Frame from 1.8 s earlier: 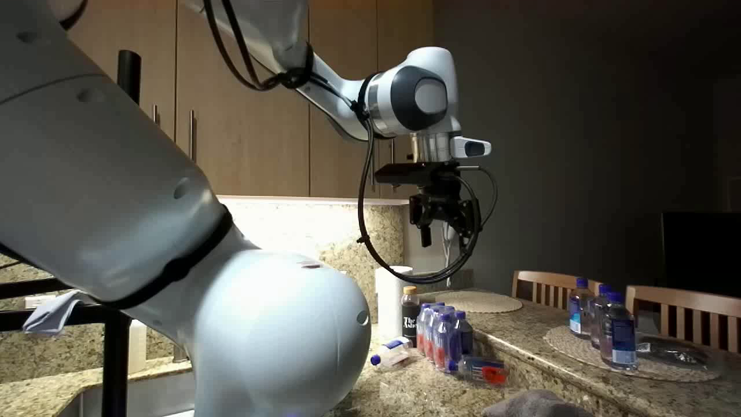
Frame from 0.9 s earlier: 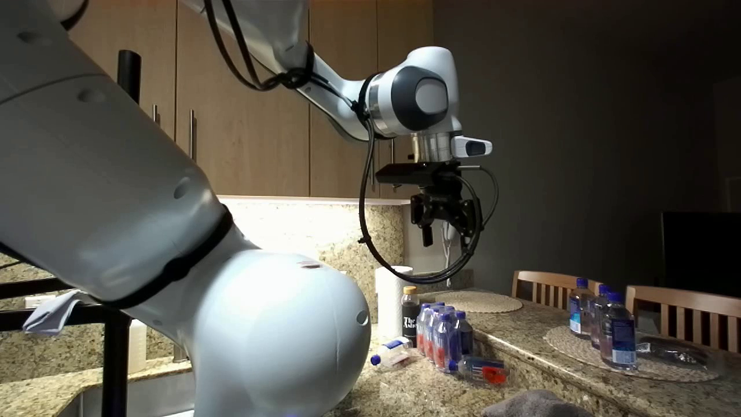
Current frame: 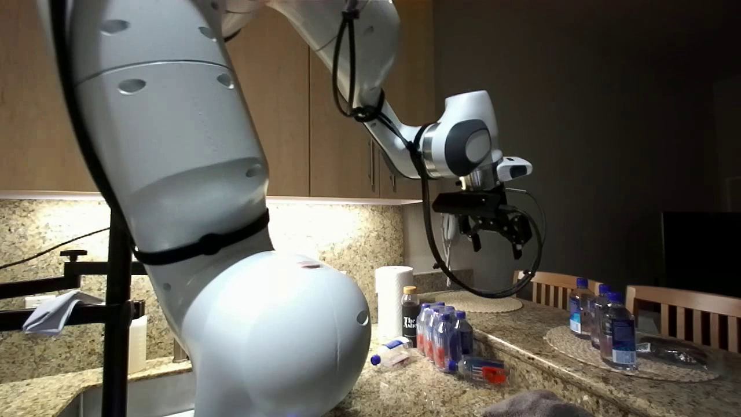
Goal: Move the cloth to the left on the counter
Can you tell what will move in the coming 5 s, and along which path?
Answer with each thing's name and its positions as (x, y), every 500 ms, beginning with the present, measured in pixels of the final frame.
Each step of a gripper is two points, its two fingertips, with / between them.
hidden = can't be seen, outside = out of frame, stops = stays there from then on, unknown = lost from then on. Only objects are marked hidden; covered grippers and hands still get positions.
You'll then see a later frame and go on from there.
gripper: (516, 257)/(480, 250) (573, 290)/(530, 285) (612, 322)/(564, 316) (610, 347)/(559, 339) (623, 354)/(568, 345) (616, 355)/(563, 347) (591, 391)/(539, 378) outside/(518, 410) outside outside (545, 416)/(539, 414)

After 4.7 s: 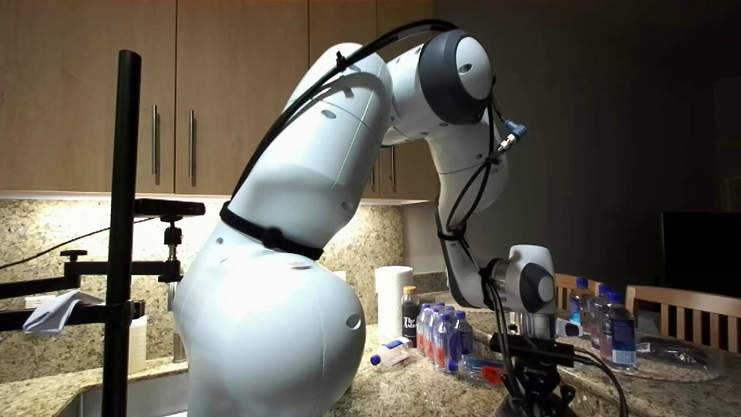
grey cloth: (538, 410) (548, 391) (558, 372) (548, 338) (495, 315) (452, 335) (430, 371) (423, 384) (424, 383) (425, 382) (430, 386)
gripper: outside (545, 401)/(539, 400) (544, 349)/(539, 349) (535, 301)/(530, 301) (480, 279)/(477, 279) (438, 295)/(435, 295) (413, 347)/(410, 347) (408, 365)/(405, 364) (409, 357)/(407, 357) (414, 358)/(413, 357) (426, 345)/(420, 340)

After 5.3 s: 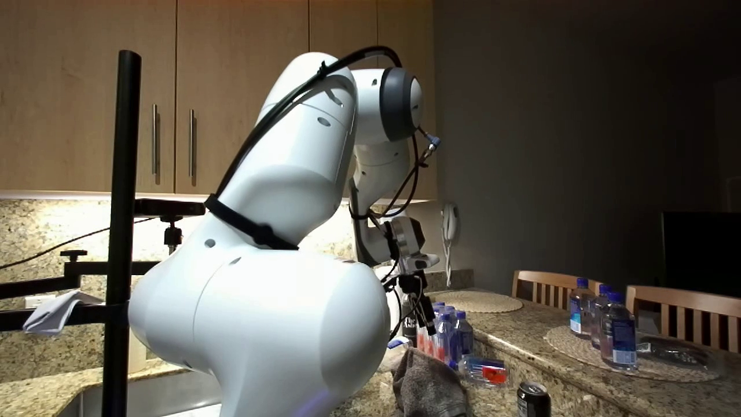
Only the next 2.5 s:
gripper: (433, 334)/(424, 327) (422, 322)/(414, 317) (417, 309)/(406, 306) stops

